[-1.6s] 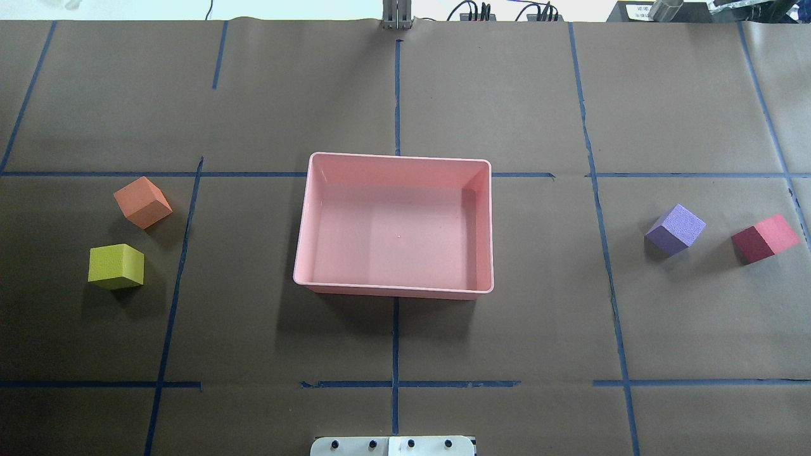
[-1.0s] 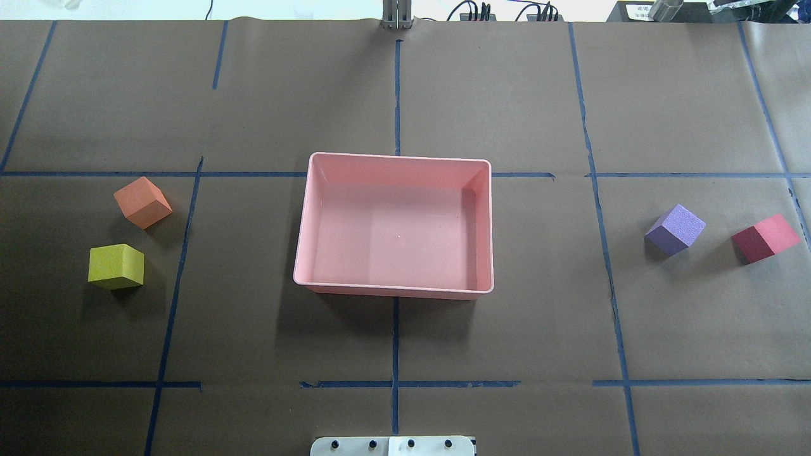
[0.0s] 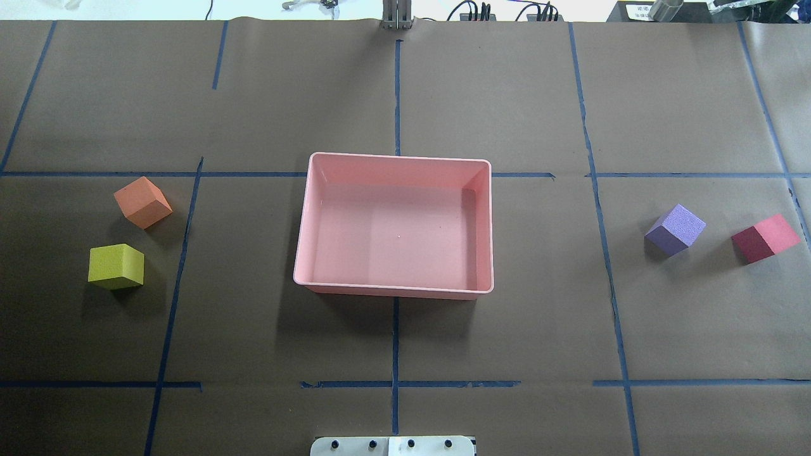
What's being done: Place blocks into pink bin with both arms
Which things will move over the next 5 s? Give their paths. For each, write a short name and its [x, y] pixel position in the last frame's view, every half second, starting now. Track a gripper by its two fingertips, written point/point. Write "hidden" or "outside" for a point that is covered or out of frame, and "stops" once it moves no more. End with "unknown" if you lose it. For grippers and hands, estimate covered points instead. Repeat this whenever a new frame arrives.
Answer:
red block: [765, 238] [765, 238] [765, 238] [765, 238] [765, 238] [766, 238] [768, 232] [749, 204] [687, 183] [534, 223] [444, 243]
robot's right gripper: outside outside outside [788, 244]/outside [766, 244]/[801, 225] [761, 249]/[796, 228] [755, 247]/[780, 230] [736, 217]/[760, 200] [662, 196]/[693, 182] [496, 233]/[531, 225] [415, 244]/[450, 244]

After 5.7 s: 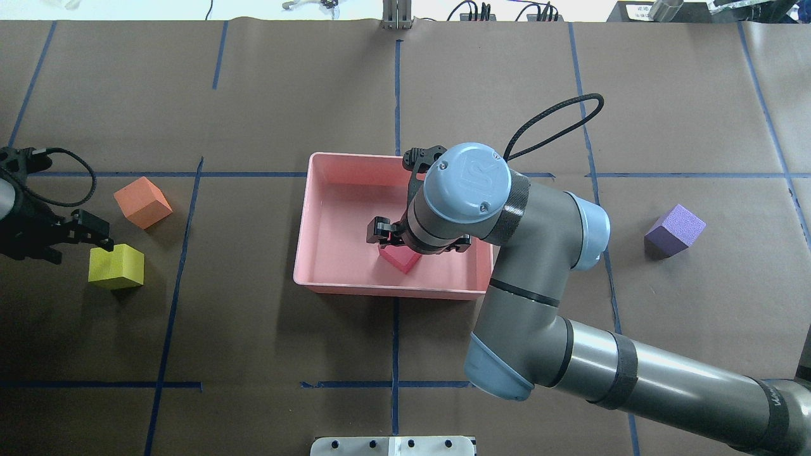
yellow block: [117, 266] [120, 265] [123, 264] [151, 250] [253, 200] [329, 209] [349, 234] [350, 243] stops
robot's left gripper: [60, 259]/[109, 248] [80, 265]/[129, 255] [89, 269]/[133, 262] [127, 256]/[153, 251] [240, 204]/[265, 192] [319, 208]/[344, 195] [337, 238]/[361, 228] [329, 255]/[367, 240] [325, 255]/[370, 238] [327, 254]/[372, 237] [334, 235]/[382, 215]
robot's right gripper: [385, 241]/[435, 247] [388, 220]/[441, 227] [484, 194]/[537, 205] [594, 181]/[646, 187] [674, 187]/[725, 182] [685, 201]/[730, 191] [680, 205]/[717, 185] [660, 218]/[691, 191] [658, 236]/[681, 203] [662, 239]/[684, 205] [671, 243]/[690, 214]

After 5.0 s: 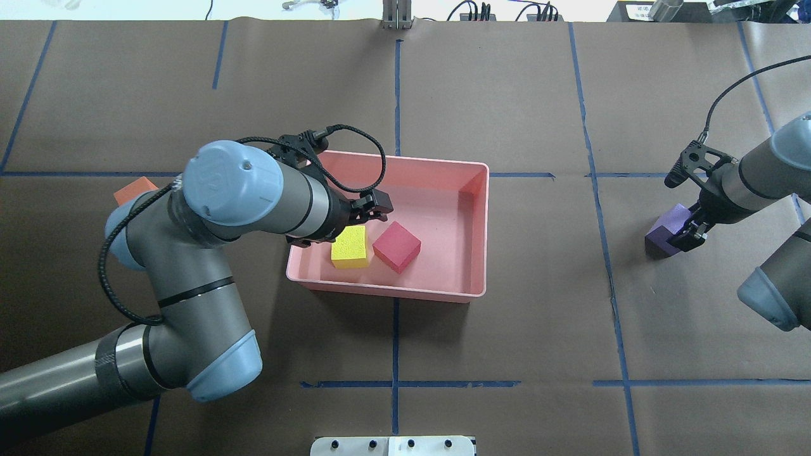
purple block: [675, 229] [671, 224] [569, 210] [459, 217] [431, 212] stops
robot's left gripper: [334, 235]/[382, 215] [293, 194]/[342, 172] [213, 186]/[263, 181] [131, 174]/[182, 175] [82, 177]/[131, 185] [65, 180]/[113, 191] [79, 190]/[128, 182] [100, 196]/[142, 168] [111, 206]/[150, 177] [118, 218]/[156, 192] [139, 212]/[165, 195]
robot's right gripper: [671, 243]/[690, 214] [666, 237]/[683, 216] [559, 214]/[589, 204] [437, 217]/[472, 219] [412, 211]/[445, 214] [406, 207]/[455, 213] [418, 212]/[469, 217] [431, 213]/[483, 219] [482, 197]/[537, 206] [498, 191]/[554, 200] [503, 187]/[560, 197]

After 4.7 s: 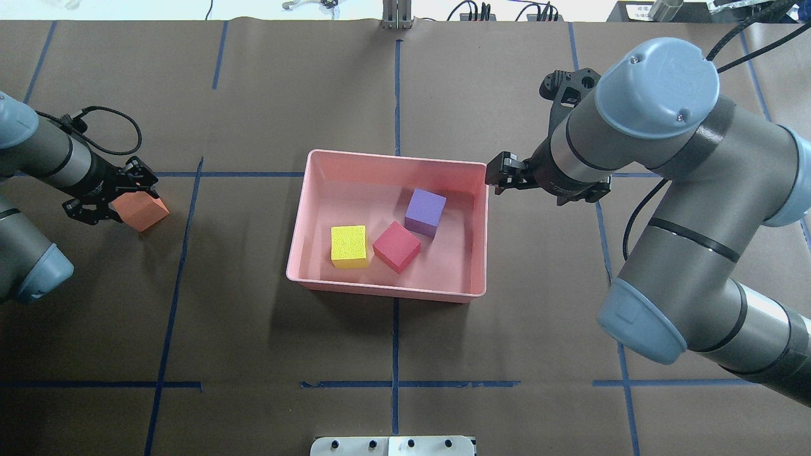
orange block: [139, 206] [165, 194] [265, 158] [326, 180] [371, 200] stops
robot's left gripper: [122, 218]/[156, 196] [155, 204]/[179, 186] [257, 167]/[281, 145] [340, 196]/[365, 177] [358, 206]/[383, 190] [352, 205]/[386, 184] [334, 200]/[377, 174] [255, 202]/[301, 184] [141, 208]/[190, 207] outside/[13, 204] outside
robot's right gripper: [499, 189]/[556, 199] [509, 184]/[567, 195] [544, 185]/[602, 194] [551, 189]/[610, 197] [551, 191]/[609, 198] [551, 191]/[609, 198] [558, 193]/[616, 200] [607, 212]/[668, 218] [687, 204]/[749, 206] outside outside

